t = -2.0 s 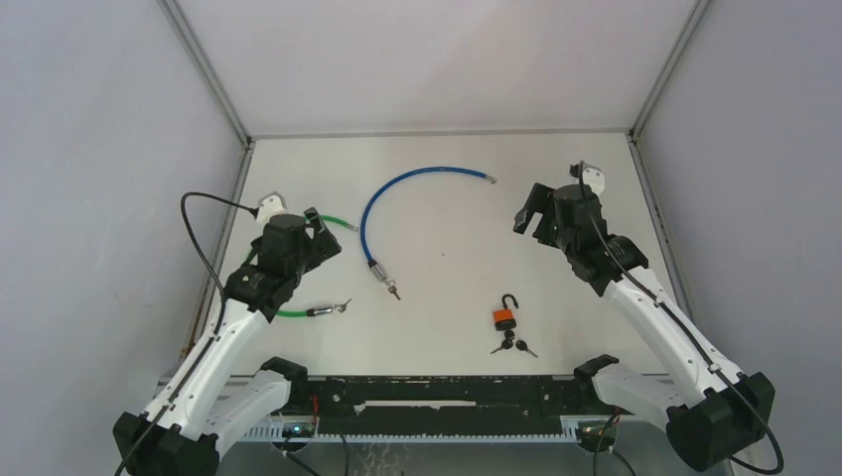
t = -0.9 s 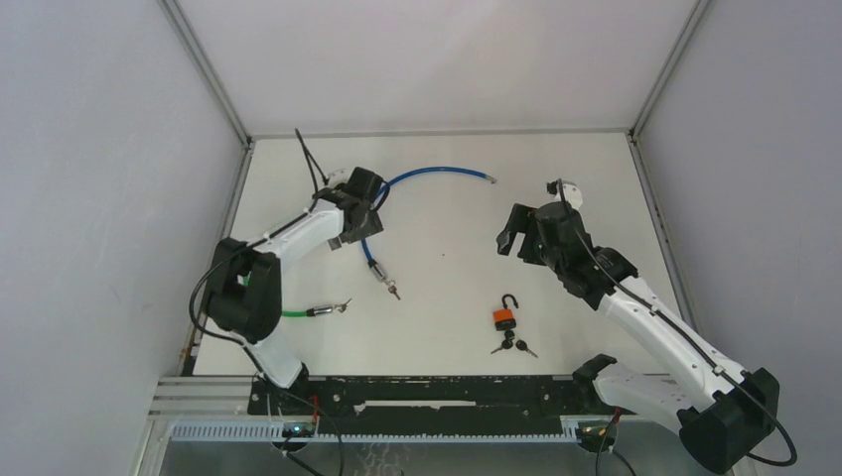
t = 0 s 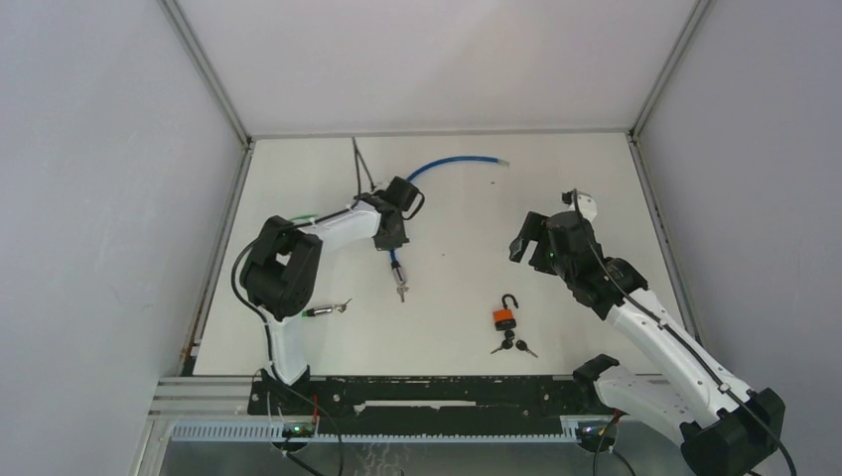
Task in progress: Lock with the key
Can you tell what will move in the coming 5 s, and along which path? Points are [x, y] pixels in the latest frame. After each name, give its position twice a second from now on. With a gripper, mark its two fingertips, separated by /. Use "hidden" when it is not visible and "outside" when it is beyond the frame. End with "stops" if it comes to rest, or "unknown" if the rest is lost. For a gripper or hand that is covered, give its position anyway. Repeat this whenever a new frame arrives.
blue cable lock: [429, 206] [441, 206] [442, 210] [442, 210] [437, 213] [441, 216] [451, 227] [455, 242] stops
small silver keys: [403, 292] [397, 289] [413, 298] [413, 298] [395, 297] [376, 292] [372, 296] [373, 307] [371, 313] [382, 315] [376, 312]
robot's left gripper: [392, 247]/[392, 247] [399, 239]/[400, 239] [383, 244]/[418, 245] [399, 248]/[400, 247] [384, 239]/[384, 239] [381, 228]/[381, 228] [387, 236]/[387, 236] [391, 240]/[391, 240] [388, 246]/[391, 247] [371, 246]/[398, 255] [388, 248]/[389, 248]
robot's right gripper: [514, 245]/[549, 254] [542, 243]/[578, 252] [534, 248]/[569, 256] [526, 247]/[559, 255] [529, 203]/[563, 209] [500, 208]/[523, 193] [445, 184]/[463, 195] [406, 208]/[413, 229] [406, 211]/[407, 213] [406, 213]/[406, 215] [407, 205]/[411, 218]

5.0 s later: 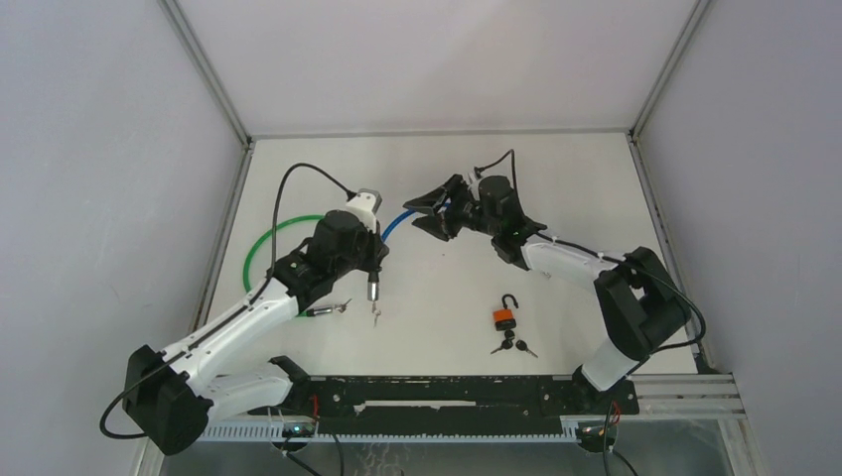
blue cable lock: [451, 243] [425, 229] [425, 226] [427, 220] [424, 209] [428, 205] [432, 206] [429, 208] [428, 206] [425, 204] [416, 203]
small silver keys: [375, 312] [363, 302] [367, 296] [374, 288] [380, 279] [385, 274] [392, 278] [391, 279] [393, 279] [387, 279] [377, 280]
robot's left gripper: [385, 247]/[385, 247] [366, 231]/[367, 231] [371, 228]/[371, 228] [378, 226]/[379, 227] [381, 211]/[381, 211] [380, 201]/[380, 201] [385, 205]/[385, 205] [382, 206]/[383, 206] [384, 206]/[385, 206] [384, 206]/[384, 206] [376, 205]/[377, 205]
robot's right gripper: [407, 204]/[414, 220] [462, 220]/[481, 216] [476, 250]/[504, 236] [479, 224]/[491, 217] [461, 212]/[463, 213] [448, 212]/[449, 214] [456, 209]/[458, 211] [453, 212]/[455, 214] [448, 212]/[450, 214] [445, 210]/[447, 213] [429, 215]/[431, 217]

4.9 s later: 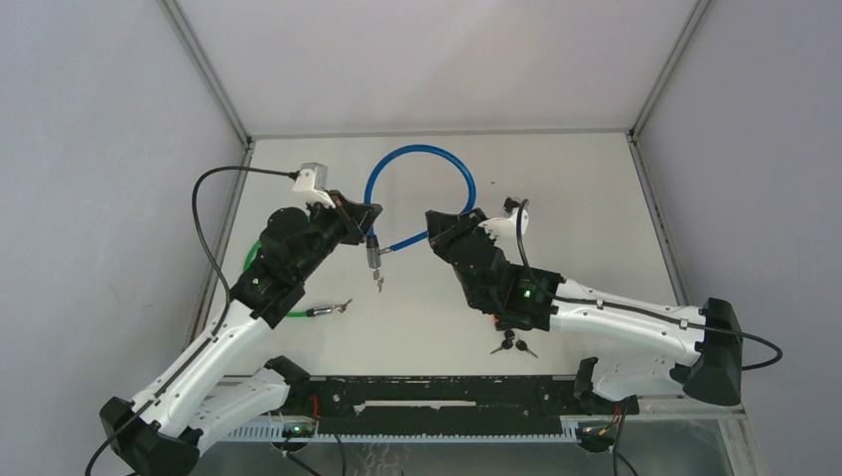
blue cable lock: [417, 202] [405, 205] [401, 206] [395, 209] [387, 200] [384, 198] [383, 199] [381, 199] [379, 205] [379, 203] [385, 203]
robot's left gripper: [377, 205]/[377, 205] [363, 201]/[363, 201] [364, 207]/[364, 207] [357, 212]/[357, 211] stops
robot's right gripper: [430, 215]/[432, 217] [423, 226]/[425, 228] [414, 227]/[416, 229] [411, 228]/[414, 230] [410, 232]/[411, 233] [398, 219]/[410, 228] [404, 226]/[416, 235] [404, 222]/[416, 231] [398, 234]/[398, 234] [392, 230]/[398, 234] [387, 232]/[409, 239]

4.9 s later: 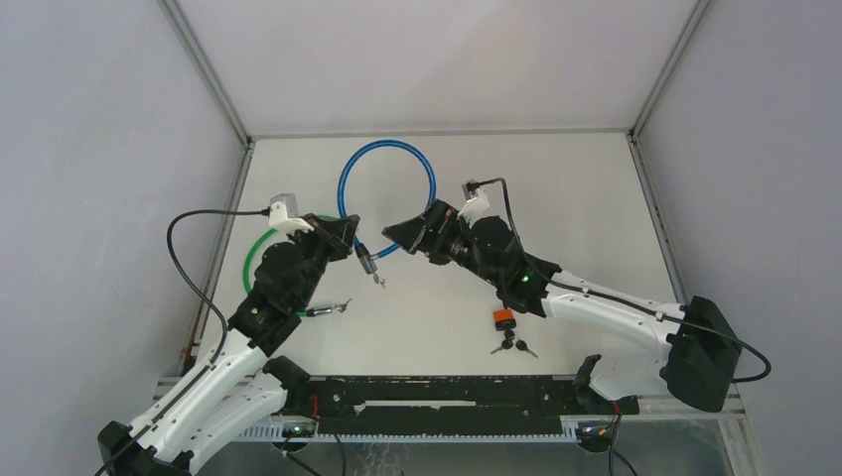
robot's right gripper: [386, 230]/[408, 239] [396, 257]/[417, 253] [385, 283]/[396, 264] [378, 274]/[388, 253] [376, 272]/[380, 259] [375, 270]/[381, 255] [370, 262]/[377, 244] [365, 260]/[368, 248] [365, 270]/[373, 248] [392, 277]/[397, 259] [386, 279]/[387, 267]

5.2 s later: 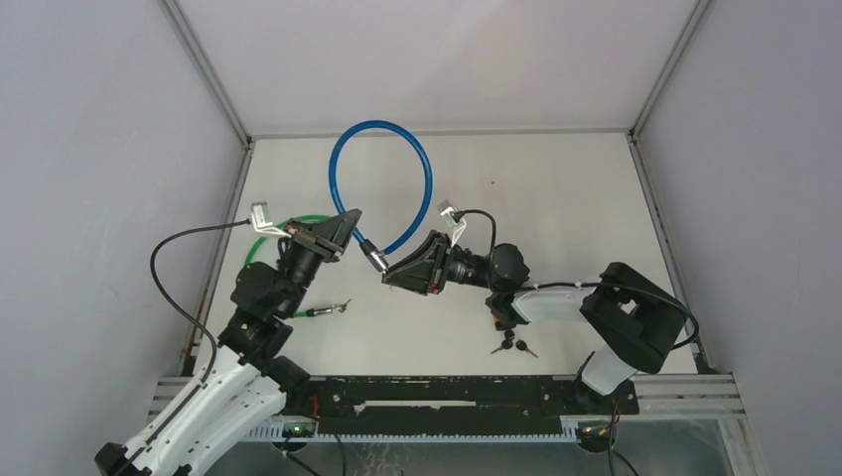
blue cable lock: [380, 193] [378, 193] [375, 193] [374, 194] [377, 195] [385, 189] [423, 177] [495, 174] [550, 188] [559, 224] [560, 227]
small silver keys: [389, 280] [389, 279] [388, 275] [388, 273] [388, 274] [408, 276] [479, 257] [557, 224] [583, 224] [581, 224] [572, 225]
robot's left gripper: [357, 209]/[357, 209] [356, 210]/[356, 210] [351, 209]/[351, 209] [351, 211]/[351, 211] [352, 211]/[353, 211] [352, 204]/[352, 204] [392, 186]/[392, 186] [466, 175]/[466, 175] [528, 195]/[528, 195] [535, 225]/[536, 225] [522, 227]/[545, 222]
robot's right gripper: [384, 275]/[384, 270] [383, 273]/[383, 273] [378, 269]/[378, 269] [384, 263]/[384, 263] [384, 269]/[384, 269] [397, 299]/[397, 299] [489, 248]/[489, 248] [565, 220]/[565, 220] [590, 219]/[590, 219] [588, 216]/[588, 216] [577, 219]/[577, 219]

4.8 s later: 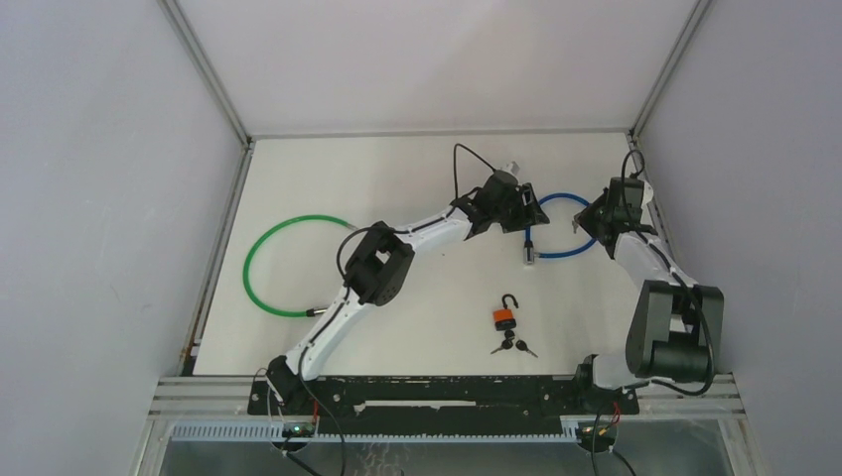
green cable lock: [295, 266] [295, 266] [295, 266] [295, 266] [295, 266] [305, 262] [371, 253] [406, 256] stops
robot's left gripper: [529, 226]/[547, 221] [493, 234]/[523, 230] [415, 225]/[449, 219] [311, 288]/[344, 269] [281, 331]/[302, 299] [297, 314]/[298, 312] [335, 290]/[335, 290] [358, 278]/[358, 278] [354, 272]/[354, 272] [361, 270]/[361, 270] [364, 273]/[364, 273]
robot's right gripper: [580, 217]/[580, 217] [573, 217]/[573, 217] [565, 205]/[581, 219] [477, 228]/[497, 230] [462, 255]/[483, 255] [467, 263]/[489, 263] [469, 258]/[490, 258] [461, 264]/[480, 263] [421, 271]/[440, 267] [383, 291]/[398, 286] [364, 304]/[377, 298]

